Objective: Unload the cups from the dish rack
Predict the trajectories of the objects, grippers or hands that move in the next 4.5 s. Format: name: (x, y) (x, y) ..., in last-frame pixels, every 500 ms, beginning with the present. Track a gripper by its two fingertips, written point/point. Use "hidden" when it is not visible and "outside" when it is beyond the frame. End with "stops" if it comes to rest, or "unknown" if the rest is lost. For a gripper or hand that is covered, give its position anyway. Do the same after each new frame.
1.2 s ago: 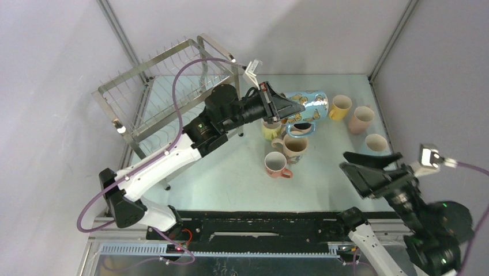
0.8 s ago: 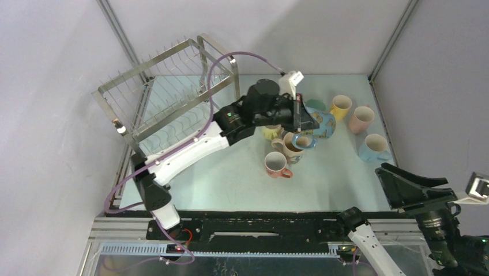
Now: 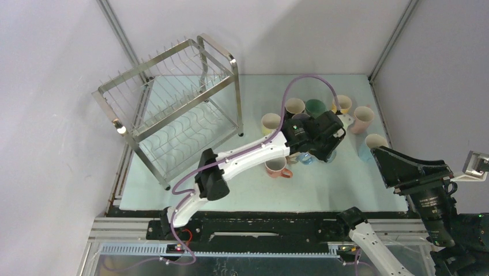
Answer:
blue butterfly mug: (320, 150) (316, 159) (315, 165) stops
robot's left gripper: (329, 156)/(329, 156) (327, 167)/(327, 167) (323, 176)/(323, 176) (321, 177)/(321, 177) (321, 169)/(324, 174) (319, 166)/(326, 175) (323, 149)/(339, 168) (286, 134)/(307, 151) (227, 124)/(249, 133) (217, 132)/(239, 138)
robot's right gripper: (374, 145)/(380, 144) (373, 145)/(379, 144) (371, 144)/(377, 144) (368, 143)/(374, 144) (368, 144)/(373, 144) (368, 144)/(373, 144) (368, 144)/(372, 143) (355, 138)/(359, 136) (317, 131)/(325, 134) (277, 149)/(295, 149)

